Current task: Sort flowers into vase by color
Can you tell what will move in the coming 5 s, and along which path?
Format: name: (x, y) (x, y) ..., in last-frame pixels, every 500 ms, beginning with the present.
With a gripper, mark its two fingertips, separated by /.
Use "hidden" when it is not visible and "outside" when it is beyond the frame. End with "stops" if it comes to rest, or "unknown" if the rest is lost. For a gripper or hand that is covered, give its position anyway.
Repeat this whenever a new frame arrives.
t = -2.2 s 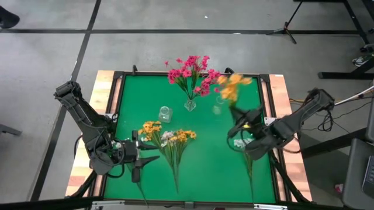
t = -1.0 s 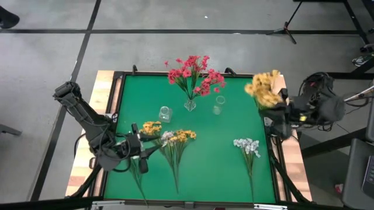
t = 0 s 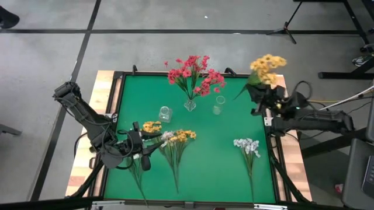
yellow flower bunch: (262, 73) (242, 67) (244, 73) (238, 74) (235, 75) (233, 78) (230, 87) stops
robot's right gripper: (245, 84)/(245, 83) (231, 78)/(231, 78) (233, 83)/(233, 83) (228, 84)/(228, 83) (225, 85)/(225, 84) (225, 85)/(225, 84) (224, 86)/(227, 80) (222, 89)/(225, 83) (222, 94)/(225, 88) (225, 101)/(229, 95) (228, 110)/(229, 105)

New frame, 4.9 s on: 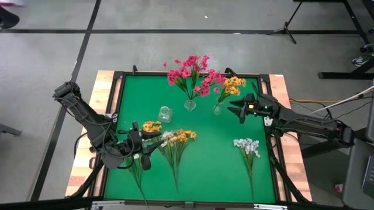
robot's right gripper: (228, 108)/(230, 103) (228, 121)/(226, 115) (217, 133)/(214, 126) (200, 152)/(203, 146) (188, 157)/(193, 151) (182, 158)/(187, 153) (178, 159)/(184, 154) (176, 159)/(182, 155) stops

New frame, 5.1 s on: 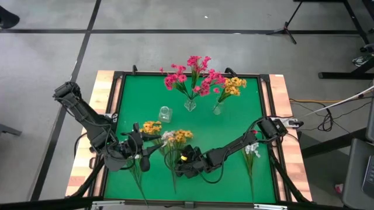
robot's left gripper: (161, 137)/(163, 144) (149, 146)/(147, 155) (129, 140)/(127, 147) (135, 151)/(132, 158) (127, 165)/(121, 171) (128, 163)/(122, 170) (129, 161)/(124, 168) stops
robot's right gripper: (174, 162)/(180, 157) (170, 165)/(175, 161) (165, 173)/(170, 168) (167, 174)/(172, 169) (170, 165)/(176, 162) (169, 166)/(175, 162) (174, 173)/(180, 168) (160, 197)/(163, 188) (168, 178)/(174, 170) (177, 168)/(183, 161) (176, 168)/(182, 162)

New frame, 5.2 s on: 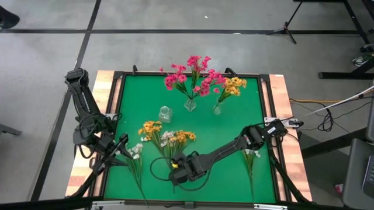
orange-yellow flower bunch: (179, 151) (179, 151) (179, 151) (180, 150) (179, 145) (179, 139) (186, 125) (199, 105) (220, 94) (235, 89) (240, 101)
robot's left gripper: (132, 159)/(127, 166) (132, 159)/(127, 165) (132, 159)/(128, 165) (132, 159)/(128, 165) (132, 159)/(128, 165) (133, 159)/(128, 165) (133, 158)/(128, 165) (135, 154)/(131, 161) (136, 153)/(132, 160) (137, 150)/(134, 156) (137, 147)/(135, 153)
robot's right gripper: (176, 170)/(184, 163) (173, 168)/(184, 161) (172, 163)/(183, 157) (176, 160)/(184, 156) (181, 158)/(184, 157) (182, 155)/(182, 155) (192, 145)/(193, 145) (202, 118)/(202, 117) (217, 103)/(217, 102) (227, 101)/(227, 101) (226, 109)/(227, 109)

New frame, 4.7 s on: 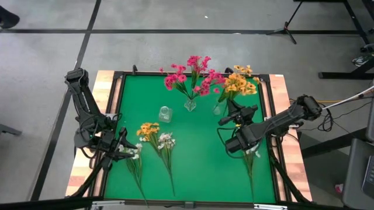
orange-yellow flower bunch: (239, 88) (241, 109) (223, 129) (200, 118) (250, 86) (235, 89) (234, 89) (230, 91) (236, 88) (236, 88) (232, 90)
robot's left gripper: (137, 149)/(134, 156) (137, 146)/(135, 153) (137, 146)/(135, 153) (138, 145)/(136, 151) (138, 141)/(137, 147) (138, 137)/(137, 143) (138, 135)/(138, 141) (138, 135)/(138, 141) (138, 134)/(138, 140) stops
robot's right gripper: (228, 99)/(229, 99) (227, 122)/(228, 122) (217, 162)/(217, 161) (205, 129)/(206, 128) (234, 100)/(234, 100) (225, 97)/(225, 96) (224, 94)/(224, 93) (219, 96)/(220, 95) (224, 92)/(225, 91) (225, 94)/(225, 93) (221, 96)/(222, 95)

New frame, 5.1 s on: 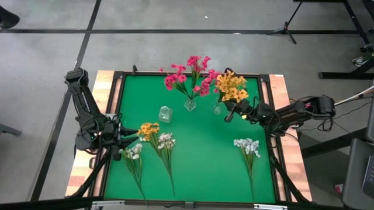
robot's right gripper: (220, 96)/(221, 95) (221, 94)/(224, 91) (219, 97)/(224, 91) (217, 100)/(221, 94) (219, 105)/(225, 96) (221, 110)/(228, 101) (223, 109)/(224, 109) (218, 103)/(218, 103) (218, 97)/(218, 97) (214, 105)/(214, 105) (212, 137)/(212, 137)

